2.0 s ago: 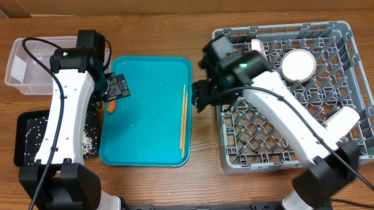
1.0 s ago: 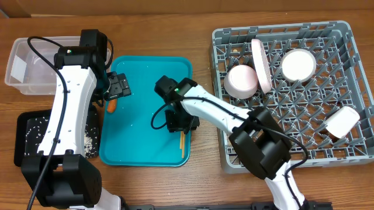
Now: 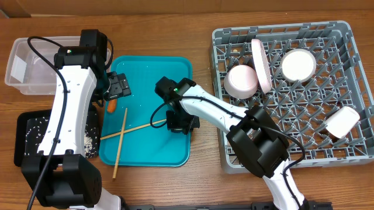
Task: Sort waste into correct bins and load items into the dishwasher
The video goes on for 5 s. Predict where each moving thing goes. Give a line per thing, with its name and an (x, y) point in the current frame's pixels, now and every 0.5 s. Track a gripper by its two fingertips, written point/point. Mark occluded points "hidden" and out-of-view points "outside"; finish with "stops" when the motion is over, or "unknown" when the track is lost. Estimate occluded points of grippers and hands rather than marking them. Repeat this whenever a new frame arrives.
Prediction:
wooden chopstick: (120, 143) (147, 146) (172, 146) (179, 145) (198, 133) (226, 115) (228, 118) (226, 123) stops
wooden chopstick: (135, 129) (135, 129) (135, 129) (135, 129) (135, 129) (135, 129) (135, 129) (135, 129) (135, 129) (137, 138) hidden
robot's left gripper: (93, 104)/(123, 95) (97, 104)/(127, 95) (98, 104)/(128, 95) (98, 104)/(128, 95) (98, 104)/(128, 95) (98, 104)/(128, 95) (98, 104)/(128, 95) (73, 107)/(102, 92) (26, 132)/(46, 102) (28, 130)/(47, 100) (28, 130)/(48, 100)
robot's right gripper: (180, 132)/(184, 132) (179, 131)/(187, 130) (163, 143)/(179, 141) (176, 147)/(184, 146) (192, 134)/(193, 134) (232, 100)/(232, 100) (221, 114)/(237, 112) (179, 101)/(197, 88) (138, 137)/(144, 116) (129, 148)/(130, 132) (138, 135)/(138, 135)

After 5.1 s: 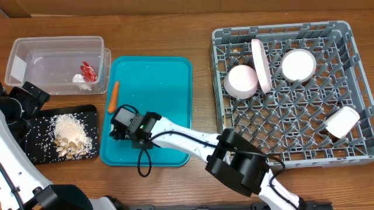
wooden chopstick: hidden (181, 96) (204, 99) (227, 103) (226, 100) (224, 97) stops
orange carrot: (113, 97) (113, 97) (113, 97) (113, 97) (113, 97) (113, 97) (115, 97) (117, 97) (123, 98) (120, 101) (96, 100)
robot's left gripper: (28, 130)/(48, 100) (28, 130)/(48, 100) (43, 118)/(66, 91) (74, 102)/(101, 82) (78, 100)/(106, 82) (97, 93)/(127, 81) (110, 92)/(138, 88) (114, 102)/(135, 100) (122, 103)/(130, 102) (122, 109)/(128, 108) (94, 102)/(100, 100)
robot's right gripper: (142, 133)/(142, 133) (171, 83)/(171, 83) (228, 78)/(228, 77) (224, 91)/(224, 91) (224, 92)/(235, 91) (229, 94)/(240, 93) (276, 91)/(296, 96) stops

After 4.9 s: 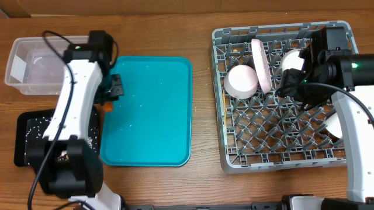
orange carrot: (108, 97) (61, 113) (63, 129) (68, 130) hidden hidden (68, 131) stops
robot's left gripper: (104, 101)/(110, 100) (59, 121)/(65, 117) (64, 139)/(71, 130) (72, 134)/(87, 118) (113, 121)/(142, 116) (101, 123)/(134, 122) (99, 142)/(133, 141) stops
robot's right gripper: (279, 91)/(299, 96) (279, 91)/(299, 96) (279, 91)/(299, 96) (272, 85)/(299, 93) (259, 86)/(288, 91) (275, 108)/(307, 111) (274, 132)/(306, 135) (280, 115)/(313, 115) (266, 119)/(297, 116) stops

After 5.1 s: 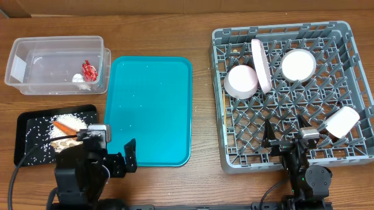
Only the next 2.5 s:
robot's left gripper: (101, 142)/(134, 142) (102, 119)/(134, 121) (100, 124)/(131, 122) stops

